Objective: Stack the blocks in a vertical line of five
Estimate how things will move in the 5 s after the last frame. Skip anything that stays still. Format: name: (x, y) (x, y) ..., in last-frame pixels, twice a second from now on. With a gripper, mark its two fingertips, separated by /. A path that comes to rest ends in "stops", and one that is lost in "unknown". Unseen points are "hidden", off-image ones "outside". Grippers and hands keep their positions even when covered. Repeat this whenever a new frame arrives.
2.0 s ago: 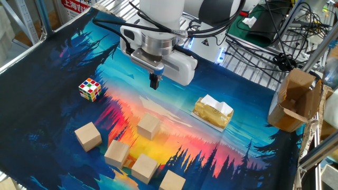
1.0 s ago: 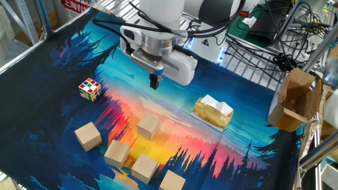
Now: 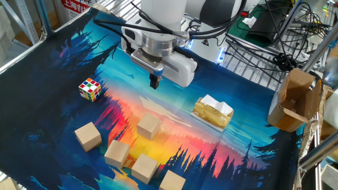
gripper: (154, 87)/(154, 87) (154, 87)/(154, 87) (148, 91)/(148, 91) (140, 91)/(140, 91) (125, 93)/(125, 93) (117, 97)/(117, 97) stops

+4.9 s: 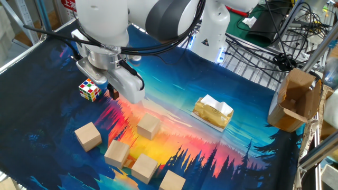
gripper: (115, 97)/(115, 97) (114, 97)/(114, 97) (104, 102)/(104, 102) (102, 104)/(102, 104) (97, 110)/(97, 110) (95, 118)/(95, 118) (90, 127)/(90, 127) (86, 129)/(86, 129) stops

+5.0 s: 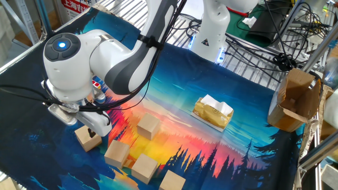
gripper: (85, 130)/(85, 130) (85, 130)/(85, 130) (78, 124)/(96, 139) (82, 126)/(98, 144) (80, 123)/(95, 140) (80, 123)/(95, 140) (82, 123)/(96, 141) (82, 125)/(96, 142) stops

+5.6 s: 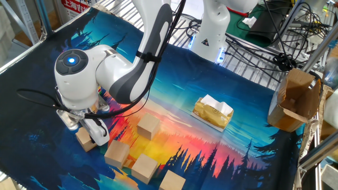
wooden block: (88, 137) (94, 132) (103, 127) (126, 119) (138, 118) (143, 117) (145, 117) (147, 116) stops
gripper: (84, 127)/(97, 143) (89, 126)/(98, 137) (102, 118)/(112, 129) (120, 110)/(132, 120) (132, 110)/(146, 118) (138, 110)/(152, 117) (139, 109)/(154, 116) (142, 109)/(156, 115) stops

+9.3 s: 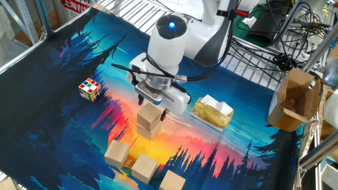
gripper: (142, 105)/(162, 119) (140, 107)/(160, 122) (138, 110)/(158, 125) (131, 117)/(151, 133) (131, 123)/(151, 140) (134, 131)/(153, 149) (134, 132)/(154, 150) (134, 132)/(154, 150) (134, 132)/(154, 149) (134, 131)/(154, 149) (136, 134)/(157, 151)

